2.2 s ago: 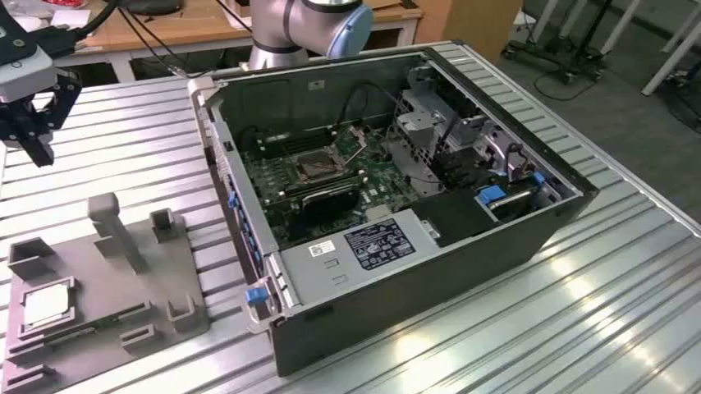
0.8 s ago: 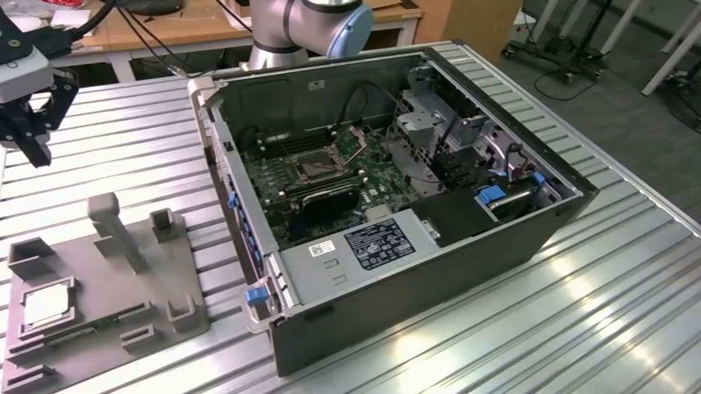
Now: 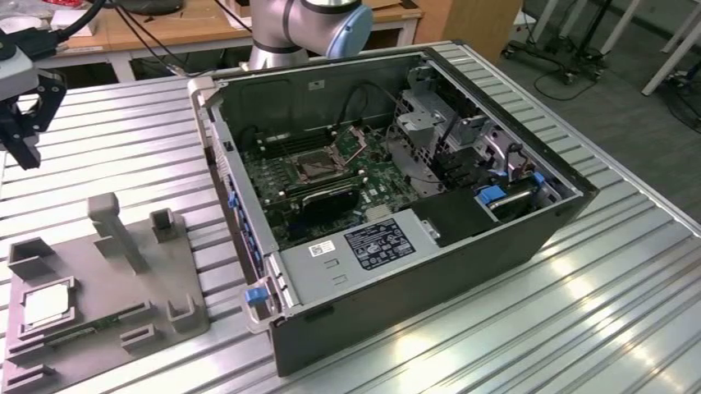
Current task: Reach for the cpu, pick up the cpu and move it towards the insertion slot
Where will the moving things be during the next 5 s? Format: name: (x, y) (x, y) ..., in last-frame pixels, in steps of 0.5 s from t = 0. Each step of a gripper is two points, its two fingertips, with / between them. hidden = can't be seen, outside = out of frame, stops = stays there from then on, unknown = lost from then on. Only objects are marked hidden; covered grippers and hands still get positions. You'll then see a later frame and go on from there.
gripper: (37, 163)/(36, 163) (33, 163)/(33, 164) (33, 163)/(32, 164) (33, 163)/(32, 164) (33, 163)/(32, 164) (33, 163)/(32, 164) (33, 163)/(32, 164) (33, 163)/(32, 164) (33, 164)/(32, 164) (31, 164)/(31, 164) (22, 166)/(21, 166)

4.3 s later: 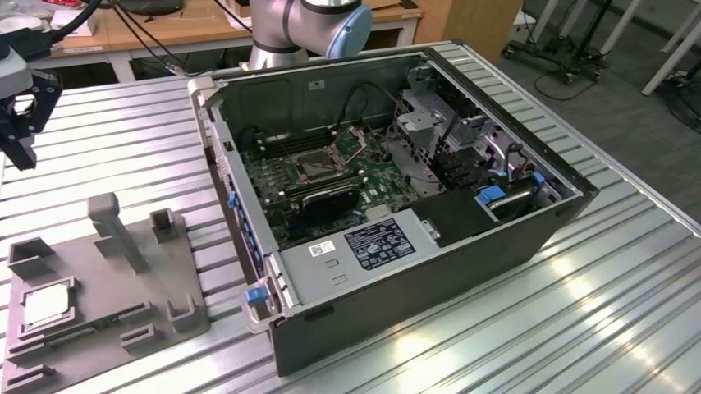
gripper: (33, 164)/(32, 164) (27, 165)/(26, 165) (11, 168)/(6, 169) (7, 173)/outside (6, 177)/outside outside outside (0, 188)/outside (7, 186)/outside (16, 191)/outside (19, 202)/outside

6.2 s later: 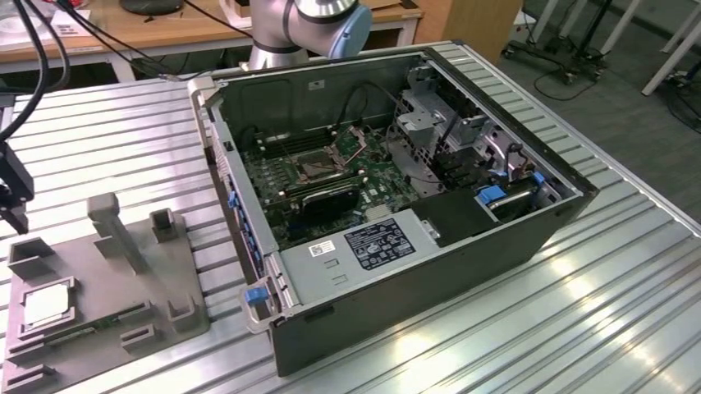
gripper: (24, 228)/outside (25, 229)/outside (26, 232)/outside (29, 235)/outside (29, 235)/outside (29, 235)/outside (30, 236)/outside (32, 240)/outside (36, 247)/outside (40, 252)/outside (43, 251)/outside

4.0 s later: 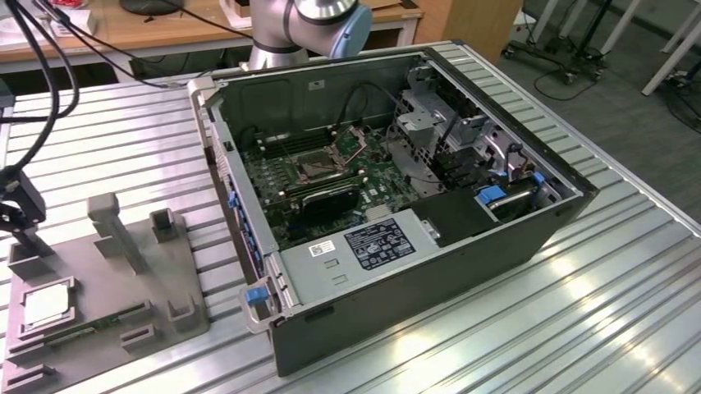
gripper: (36, 247)/outside (40, 252)/outside (43, 251)/outside (46, 254)/outside (50, 259)/outside (54, 263)/outside (57, 267)/outside (60, 272)/outside (65, 277)/outside (69, 279)/outside (72, 282)/(1, 303)

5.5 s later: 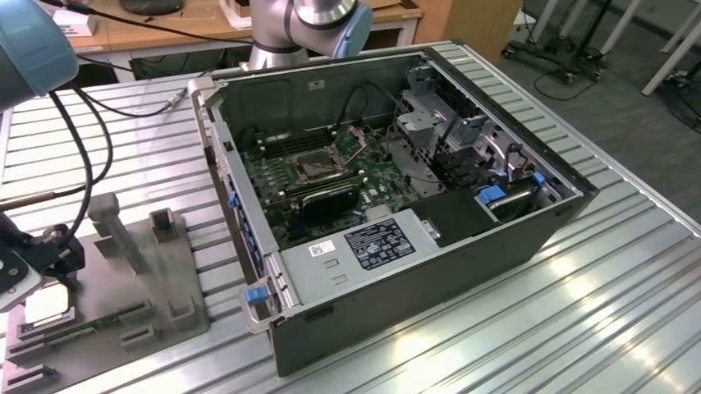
gripper: (73, 284)/(3, 306) (73, 284)/(3, 306) (74, 285)/(4, 306) (77, 289)/(8, 311) (80, 293)/(13, 314) (80, 294)/(15, 315) (79, 296)/(20, 315) (78, 297)/(26, 313) (77, 297)/(29, 313) stops

